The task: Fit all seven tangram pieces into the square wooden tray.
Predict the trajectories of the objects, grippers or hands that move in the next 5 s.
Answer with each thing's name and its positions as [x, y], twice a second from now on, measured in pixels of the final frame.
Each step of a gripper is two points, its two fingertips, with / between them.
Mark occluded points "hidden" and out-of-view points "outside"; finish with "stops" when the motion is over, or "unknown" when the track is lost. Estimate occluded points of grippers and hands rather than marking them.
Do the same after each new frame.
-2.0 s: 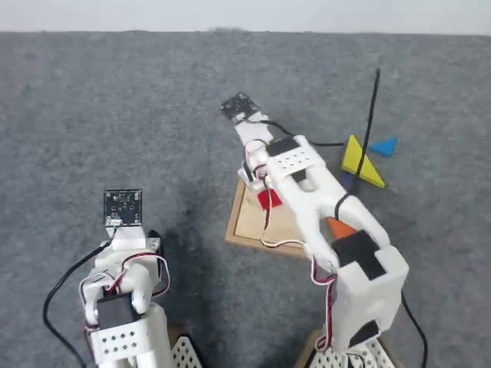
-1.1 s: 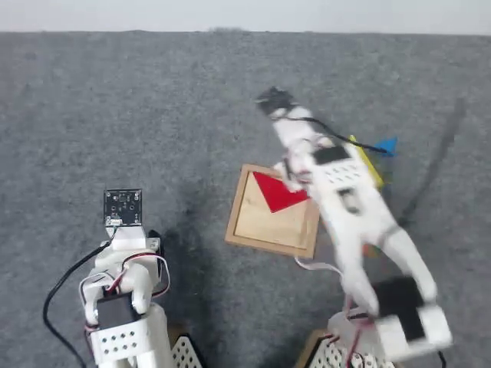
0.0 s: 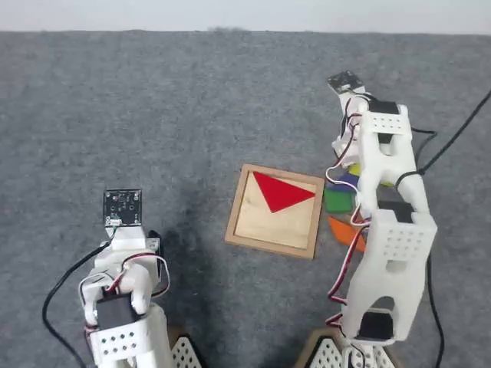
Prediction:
large yellow triangle: [364, 166] [369, 159] [373, 152] [312, 169] [254, 195] [244, 202] [245, 204] [247, 205] [249, 206] [250, 208] [252, 209]
right gripper: [357, 165]/[371, 159] [362, 156]/[374, 152] [368, 148]/[377, 145] [305, 162]/[314, 160] [249, 187]/[258, 185] [239, 192]/[249, 191] [240, 191]/[250, 191] [253, 183]/[265, 182] [249, 182]/[259, 179] [242, 193]/[252, 189] [253, 197]/[262, 193]

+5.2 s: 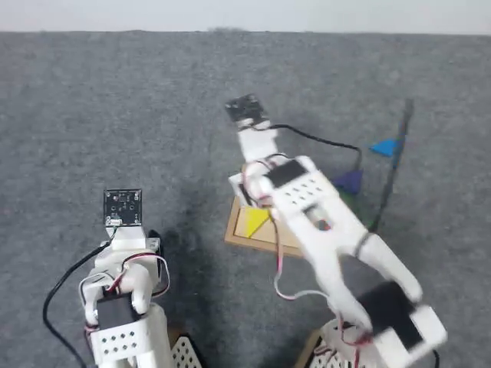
orange parallelogram: [348, 234] [348, 234] [348, 234] [348, 234] [348, 234] [348, 234] hidden hidden hidden hidden [308, 219]
right gripper: [258, 196]/[266, 192] [271, 197]/[279, 193] [285, 197]/[293, 194] [294, 197]/[302, 195] [281, 203]/[288, 200] [285, 195]/[293, 192] [305, 211]/[313, 206] [324, 227]/[334, 220] [338, 237]/[348, 229] [331, 225]/[340, 219] [308, 224]/[315, 218]

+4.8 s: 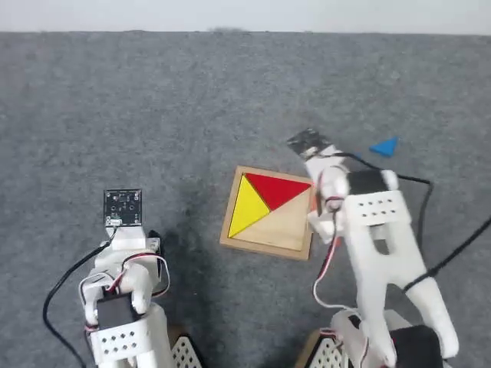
orange parallelogram: [328, 212] [278, 232] [256, 235] [280, 225] [304, 214] [305, 212] [305, 212] [306, 209] [303, 210] [300, 210] [298, 210]
right gripper: [327, 219]/[335, 212] [279, 238]/[285, 229] [263, 241]/[265, 232] [280, 225]/[287, 219] [298, 209]/[308, 206] [302, 200]/[311, 198] [293, 205]/[302, 202] [308, 203]/[315, 201] [306, 210]/[314, 207] [305, 216]/[313, 214] [304, 222]/[311, 220]

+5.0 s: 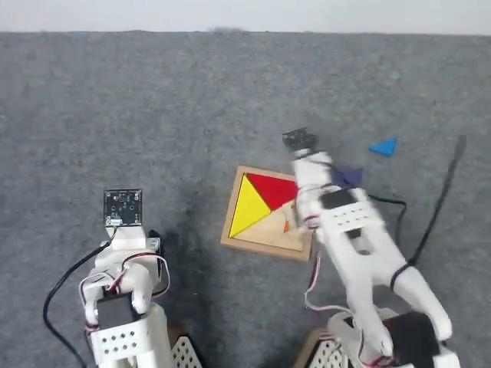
small tan triangle: hidden [366, 225] [366, 225] hidden hidden hidden hidden hidden [278, 219] stops
right gripper: [304, 222]/[311, 220] [390, 227]/[401, 229] [398, 231]/[411, 228] [366, 232]/[377, 217] [362, 233]/[371, 219] [360, 223]/[367, 215] [340, 210]/[348, 203] [273, 212]/[283, 209] [270, 212]/[281, 212] [282, 211]/[292, 210] [292, 215]/[301, 211]

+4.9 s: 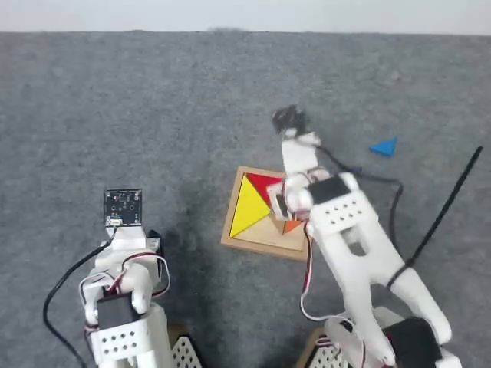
small tan triangle: [279, 220] hidden hidden [284, 213] stops
right gripper: [292, 211]/[302, 208] [286, 222]/[294, 218] [288, 219]/[296, 215] [296, 210]/[303, 206] [299, 212]/[307, 208] [304, 215]/[312, 211] [315, 209]/[323, 205] [332, 203]/[344, 200] [332, 204]/[350, 201] [323, 204]/[346, 196] [325, 203]/[351, 198]

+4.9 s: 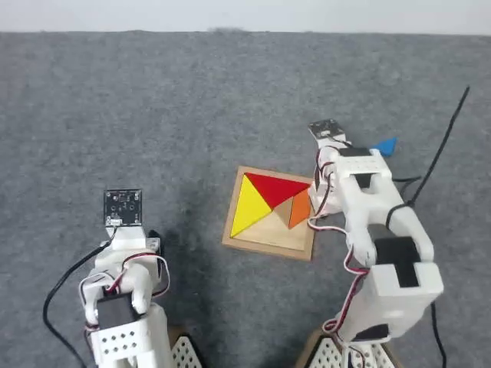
green square: hidden hidden [352, 202] [351, 200] [349, 196] [351, 192] [269, 233] stops
right gripper: [325, 205]/[351, 199] [328, 195]/[354, 195] [340, 197]/[365, 198] [342, 191]/[366, 192] [338, 190]/[363, 192] [311, 201]/[332, 194] [265, 232]/[280, 214] [262, 239]/[277, 219] [263, 236]/[280, 217] [263, 227]/[283, 211] [262, 222]/[283, 206]

